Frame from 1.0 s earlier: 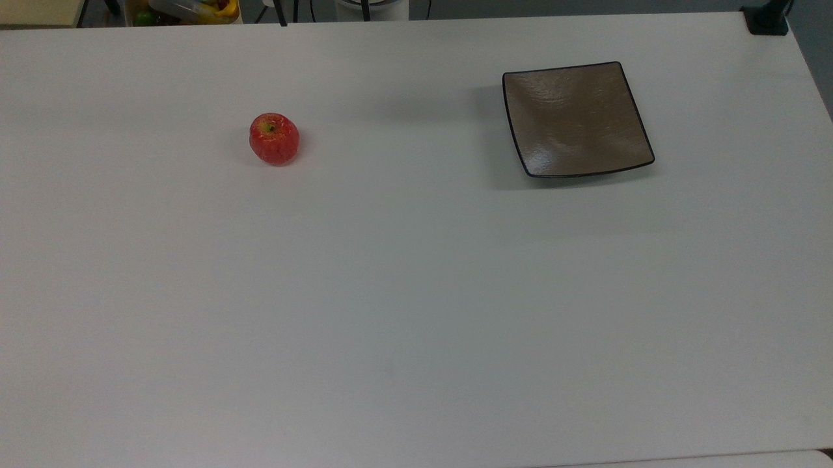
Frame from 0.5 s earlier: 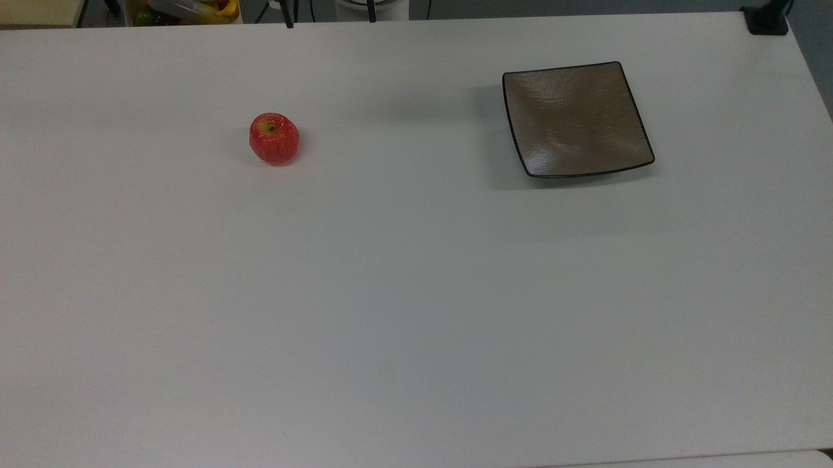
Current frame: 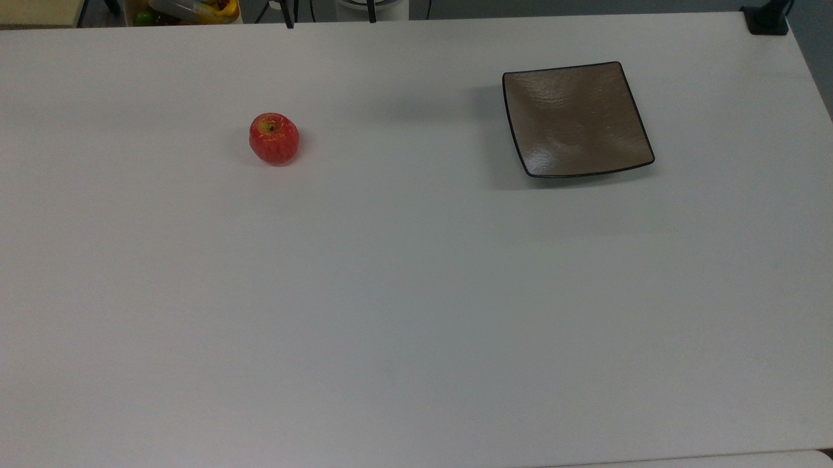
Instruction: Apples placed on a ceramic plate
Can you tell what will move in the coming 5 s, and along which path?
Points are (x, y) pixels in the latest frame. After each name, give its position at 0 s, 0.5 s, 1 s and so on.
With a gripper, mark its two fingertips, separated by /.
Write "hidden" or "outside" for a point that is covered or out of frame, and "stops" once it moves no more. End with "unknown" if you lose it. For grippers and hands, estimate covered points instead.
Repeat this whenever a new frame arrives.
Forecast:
red apple: (273, 139) (273, 139) (273, 139) (273, 139) (273, 139) (273, 139) (273, 139) (273, 139) (273, 139) (266, 130) (285, 100)
gripper: (294, 25)/(368, 20) (297, 29)/(370, 24) (290, 34)/(362, 21) (265, 45)/(333, 28) (254, 85)/(316, 70) (240, 113)/(296, 97) (249, 132)/(302, 116) (250, 142)/(301, 125) (252, 148)/(294, 133) (247, 145)/(288, 131) (233, 101)/(281, 88)

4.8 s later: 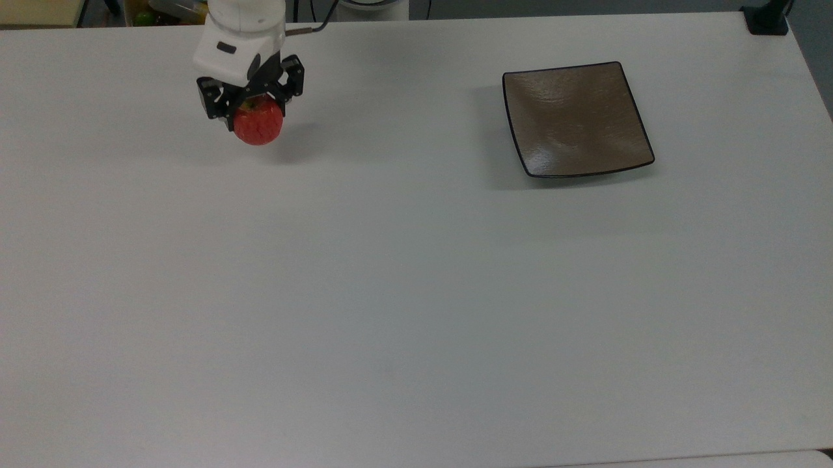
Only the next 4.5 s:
red apple: (258, 118) (325, 71) (422, 39) (546, 59) (598, 108) (595, 127) stops
gripper: (232, 125)/(277, 113) (256, 61)/(308, 46) (400, 47)/(450, 31) (539, 66)/(583, 51) (573, 118)/(615, 106) (573, 135)/(612, 125) (574, 131)/(623, 118) (550, 45)/(610, 40) outside (331, 3)/(405, 12)

